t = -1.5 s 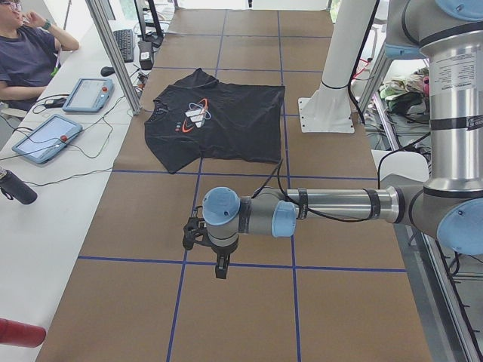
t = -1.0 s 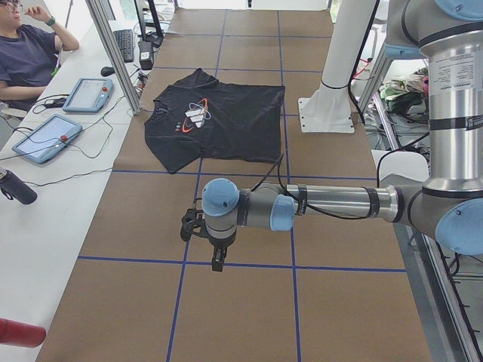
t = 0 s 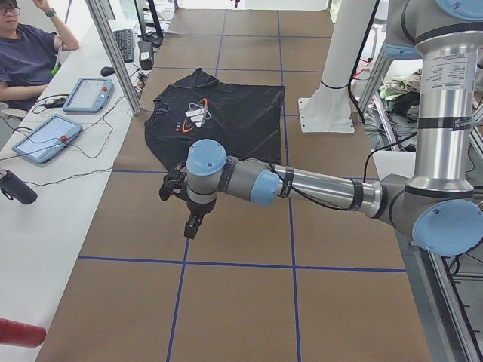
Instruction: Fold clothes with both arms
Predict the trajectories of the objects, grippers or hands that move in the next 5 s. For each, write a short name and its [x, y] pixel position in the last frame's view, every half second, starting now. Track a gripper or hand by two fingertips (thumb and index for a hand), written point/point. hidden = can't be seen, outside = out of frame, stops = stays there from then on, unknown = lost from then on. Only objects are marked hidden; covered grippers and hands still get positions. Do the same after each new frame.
person's hand with wristwatch: [35, 4]/[33, 0] [30, 6]/[28, 2] [26, 8]/[23, 3] [23, 14]/[20, 9] [21, 21]/[17, 16] [19, 28]/[15, 23] [19, 29]/[14, 24] [19, 29]/[14, 23] [24, 22]/[19, 17] [29, 14]/[23, 9] [35, 6]/[28, 2]
robot's left gripper: [193, 235]/[204, 210] [160, 230]/[176, 207] [153, 225]/[171, 204] [155, 224]/[173, 203] [156, 224]/[173, 203] stops
robot's right gripper: [236, 7]/[232, 1] [224, 15]/[220, 10] [215, 31]/[212, 26] [210, 48]/[208, 42] [204, 62]/[202, 56] [203, 68]/[201, 62] [202, 71]/[200, 66] [201, 70]/[200, 68] [200, 70]/[200, 68] [199, 68]/[199, 68] [193, 69]/[193, 69]

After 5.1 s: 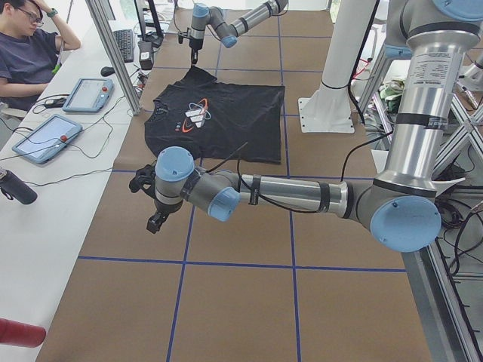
person's hand with wristwatch: [35, 5]/[29, 1] [33, 10]/[27, 6] [31, 15]/[26, 11] [29, 17]/[25, 13] [32, 11]/[24, 7] stops
robot's left gripper: [157, 227]/[174, 206] [157, 227]/[174, 206] [157, 227]/[174, 206] [157, 227]/[174, 206] [155, 220]/[172, 199] [161, 199]/[172, 179] [161, 188]/[168, 169] [164, 178]/[169, 161] [166, 175]/[171, 160] [168, 173]/[171, 164] [169, 174]/[172, 166]
robot's right gripper: [192, 69]/[192, 69] [191, 81]/[191, 81] [189, 90]/[189, 89] [190, 95]/[190, 94] [190, 93]/[191, 85] [196, 72]/[196, 63] [207, 52]/[204, 43] [215, 45]/[211, 38] stops

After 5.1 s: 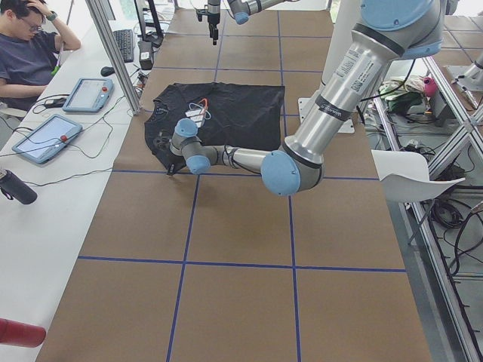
robot's left gripper: [169, 174]/[172, 167] [170, 174]/[172, 168] [171, 170]/[171, 170] [168, 163]/[168, 163] [168, 138]/[168, 138] [180, 124]/[180, 124] [180, 121]/[180, 120] [184, 124]/[184, 110] [206, 136]/[208, 119] [234, 146]/[236, 129] [265, 151]/[265, 135]
robot's right gripper: [215, 45]/[212, 38] [215, 45]/[212, 38] [214, 45]/[211, 38] [214, 45]/[211, 38] [214, 45]/[211, 38] [214, 45]/[211, 38] [214, 45]/[211, 38] [213, 46]/[211, 40] [226, 53]/[226, 48] [255, 63]/[255, 57] [277, 69]/[276, 62]

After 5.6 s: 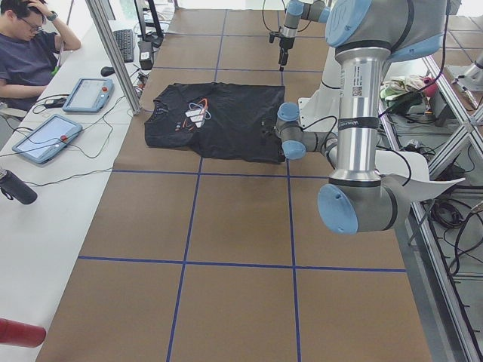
person's hand with wristwatch: [35, 11]/[26, 5] [36, 11]/[27, 5] [36, 11]/[28, 4] [39, 10]/[31, 3] [48, 8]/[42, 2] [61, 6]/[56, 1] [77, 7]/[74, 1] [82, 8]/[80, 3] [72, 10]/[68, 4] [41, 11]/[33, 3] [41, 10]/[33, 2]
robot's left gripper: [280, 160]/[279, 144] [280, 164]/[279, 148] [280, 163]/[280, 152] [280, 157]/[280, 156] [279, 156]/[279, 156] stops
robot's right gripper: [281, 70]/[280, 64] [281, 70]/[280, 64] [281, 70]/[280, 64] [281, 70]/[280, 64] [282, 71]/[281, 65] [287, 78]/[286, 71] [286, 87]/[286, 80] [284, 87]/[284, 84] stops

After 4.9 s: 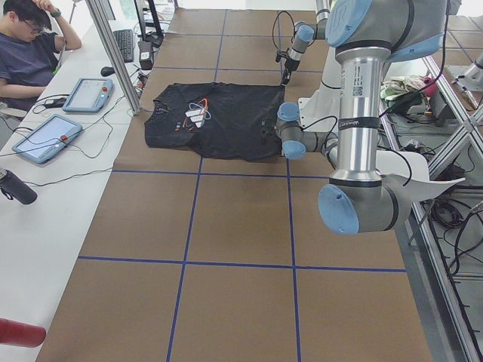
black printed T-shirt: [216, 121] [217, 120] [221, 119] [227, 118] [232, 118] [224, 118] [218, 117] [215, 116] stops
robot's left gripper: [280, 153]/[280, 152] [280, 151]/[280, 151] [295, 136]/[295, 136] [309, 117]/[309, 116] [280, 124]/[280, 123] [242, 120]/[242, 120] [221, 108]/[221, 108] [209, 115]/[208, 115] [199, 122]/[199, 122] [191, 135]/[191, 134] [191, 144]/[191, 144]
robot's right gripper: [281, 88]/[281, 86] [281, 85]/[281, 85] [291, 74]/[291, 73] [301, 64]/[301, 64] [284, 63]/[284, 63] [259, 61]/[259, 61] [247, 53]/[247, 53] [231, 52]/[231, 52] [212, 54]/[212, 54] [203, 65]/[203, 65] [202, 68]/[202, 68]

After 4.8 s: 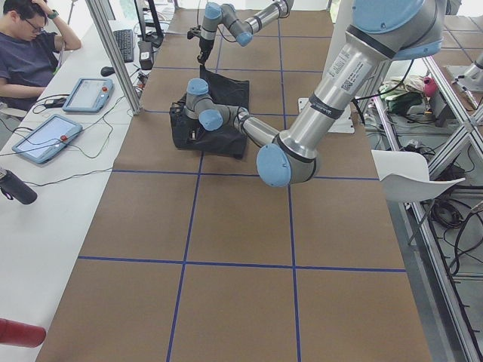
black printed T-shirt: [213, 117] [212, 117] [212, 118] [211, 118] [211, 118] [211, 118] [211, 118] [211, 118] [212, 119] [212, 119] [205, 126]
robot's left gripper: [191, 141]/[191, 141] [190, 145]/[190, 144] [184, 143]/[185, 141] [191, 149]/[197, 135] [210, 154]/[217, 138] [231, 158]/[235, 142] [234, 158]/[237, 148] [237, 156]/[239, 149] [239, 155]/[240, 150] [239, 155]/[239, 155] [216, 171]/[216, 171]
robot's right gripper: [202, 68]/[202, 67] [202, 69]/[202, 68] [200, 70]/[203, 67] [201, 69]/[206, 61] [207, 68]/[210, 60] stops

